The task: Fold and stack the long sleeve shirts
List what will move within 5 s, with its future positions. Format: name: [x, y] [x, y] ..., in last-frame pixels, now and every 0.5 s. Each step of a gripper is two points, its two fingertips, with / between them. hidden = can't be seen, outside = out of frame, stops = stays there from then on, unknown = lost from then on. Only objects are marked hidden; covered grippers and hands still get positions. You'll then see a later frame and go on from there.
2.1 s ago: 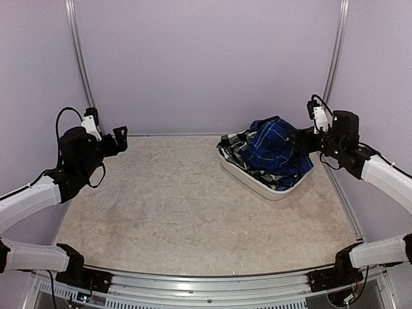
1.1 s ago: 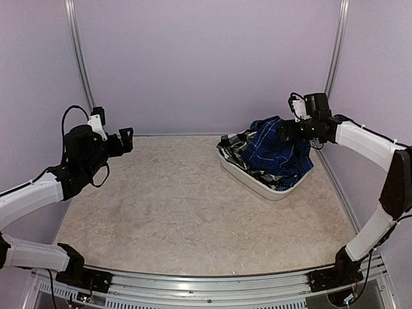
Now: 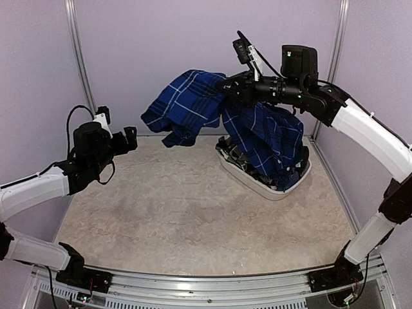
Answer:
blue plaid shirt: [235, 124] [220, 159] [209, 186] [209, 186] [187, 190] [178, 204] stops
white laundry basket with clothes: [265, 170] [265, 170] [265, 170] [265, 170] [265, 170] [265, 170] [265, 170] [266, 170] [284, 167] [302, 165] [305, 165]
robot's left gripper: [112, 135]/[135, 129] [83, 142]/[104, 128] [82, 143]/[103, 129] [89, 143]/[110, 131] [89, 143]/[110, 131] [87, 143]/[109, 131] [91, 144]/[113, 133] [92, 144]/[113, 132] [97, 146]/[118, 135] [110, 150]/[132, 142] [135, 166]/[156, 163]
robot's right gripper: [217, 86]/[217, 86] [166, 138]/[172, 132] [219, 143]/[240, 136] [235, 138]/[243, 136] [171, 145]/[172, 145] [196, 165]/[214, 152] [240, 176]/[253, 170] [248, 180]/[252, 178] [275, 166]/[276, 166] [266, 159]/[279, 159] [219, 161]/[237, 151]

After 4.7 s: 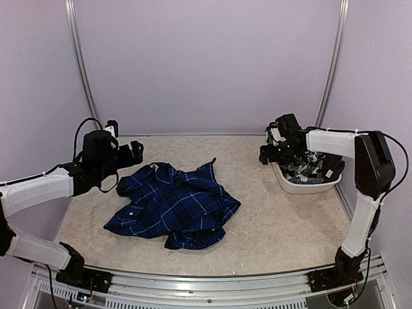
blue plaid shirt: [175, 205] [175, 205] [175, 205] [180, 203] [228, 191] [238, 194] [239, 200] [241, 196] [239, 168] [228, 146] [221, 139]
robot's left gripper: [120, 152]/[143, 147] [135, 175]/[155, 171] [128, 173]/[149, 167] [120, 167]/[141, 159] [119, 162]/[140, 155] [141, 155]/[161, 157] [164, 171]/[179, 183] [181, 177]/[187, 186] [173, 145]/[173, 145] [151, 100]/[151, 100] [146, 91]/[146, 91]
robot's right gripper: [259, 159]/[278, 158] [203, 185]/[217, 170] [179, 220]/[186, 203] [190, 199]/[190, 199] [257, 122]/[257, 122] [252, 137]/[252, 137] [268, 152]/[268, 152] [266, 152]/[266, 152] [282, 101]/[282, 101] [281, 88]/[281, 88] [292, 78]/[292, 78]

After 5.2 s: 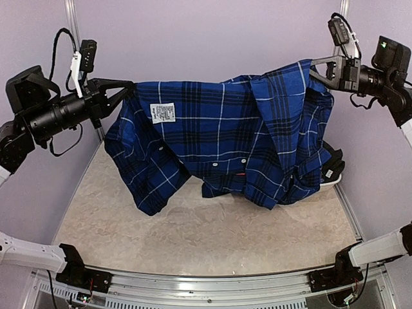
blue plaid shirt: [222, 136] [212, 150] [207, 173] [205, 180] [202, 183] [200, 183] [199, 181] [202, 182] [206, 182] [215, 178] [211, 178]
robot's left gripper: [133, 84]/[133, 84] [124, 68]/[124, 68] [151, 115]/[151, 116] [137, 128]/[157, 130] [137, 171]/[159, 174] [138, 175]/[161, 177] [145, 180]/[167, 184] [146, 200]/[168, 207] [162, 213]/[166, 215] [153, 174]/[154, 175] [138, 174]/[157, 174]
robot's right gripper: [302, 66]/[302, 66] [291, 62]/[291, 62] [258, 116]/[259, 116] [251, 125]/[264, 126] [235, 214]/[248, 205] [241, 239]/[251, 230] [254, 225]/[254, 225] [271, 182]/[271, 182] [282, 162]/[282, 162] [281, 149]/[281, 149] [272, 156]/[272, 156]

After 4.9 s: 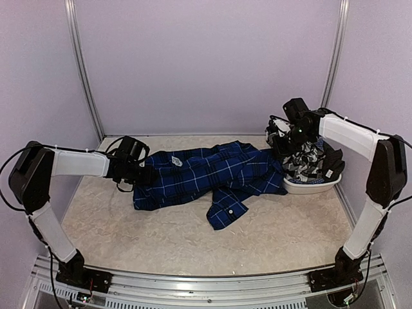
blue plaid shirt: [210, 178] [211, 178] [212, 178] [212, 178] [212, 178] [212, 178] [212, 178] [212, 173] [211, 161] [208, 153] [205, 159]
robot's left gripper: [144, 178]/[156, 178] [137, 165]/[160, 165] [145, 199]/[167, 204] [148, 204]/[165, 207] [143, 205]/[157, 206] [141, 202]/[153, 201] [145, 204]/[156, 203] [149, 202]/[156, 201] [147, 171]/[147, 171] [119, 115]/[119, 115] [120, 113]/[120, 113]
robot's right gripper: [273, 155]/[273, 155] [266, 156]/[266, 156] [263, 154]/[263, 154] [263, 156]/[263, 156] [263, 156]/[263, 156] [262, 156]/[262, 156] [262, 156]/[262, 156] [262, 156]/[262, 156] [270, 145]/[270, 145] [279, 110]/[279, 110] [275, 126]/[275, 126]

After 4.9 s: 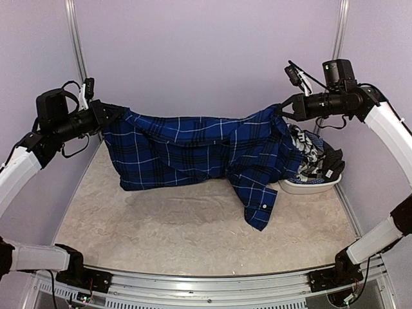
blue plaid shirt: [206, 153] [201, 176] [198, 187] [198, 189] [198, 189] [198, 189] [199, 188] [199, 187] [205, 176] [211, 153] [203, 144]
robot's left gripper: [122, 109]/[122, 109] [120, 138]/[120, 138] [130, 156]/[130, 156] [131, 154]/[131, 154] [132, 153]/[132, 153] [132, 153]/[132, 153] [132, 153]/[132, 153] [132, 153]/[132, 153] [125, 143]/[125, 143] [117, 120]/[117, 120] [84, 76]/[84, 76]
robot's right gripper: [276, 111]/[276, 111] [272, 162]/[272, 162] [266, 164]/[275, 162] [259, 166]/[267, 164] [258, 169]/[265, 167] [258, 167]/[267, 164] [259, 166]/[269, 162] [261, 171]/[263, 170] [275, 124]/[275, 124] [281, 117]/[281, 117] [304, 73]/[304, 73]

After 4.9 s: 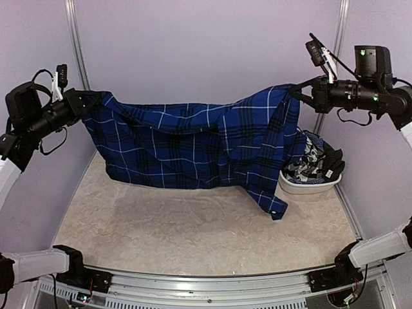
blue plaid shirt: [203, 143] [202, 146] [202, 148] [199, 166] [195, 187] [194, 190] stops
robot's left gripper: [99, 94]/[99, 94] [50, 70]/[50, 70] [26, 75]/[26, 75] [88, 101]/[88, 101] [127, 139]/[127, 139] [137, 144]/[137, 144] [117, 147]/[129, 139] [117, 157]/[133, 146] [126, 157]/[144, 148] stops
robot's right gripper: [291, 91]/[291, 91] [341, 61]/[341, 61] [375, 60]/[375, 60] [311, 80]/[311, 80] [250, 131]/[250, 131] [248, 136]/[248, 136] [250, 128]/[261, 125] [242, 168]/[255, 163] [248, 209]/[259, 207] [244, 214]/[253, 213] [245, 210]/[248, 210]

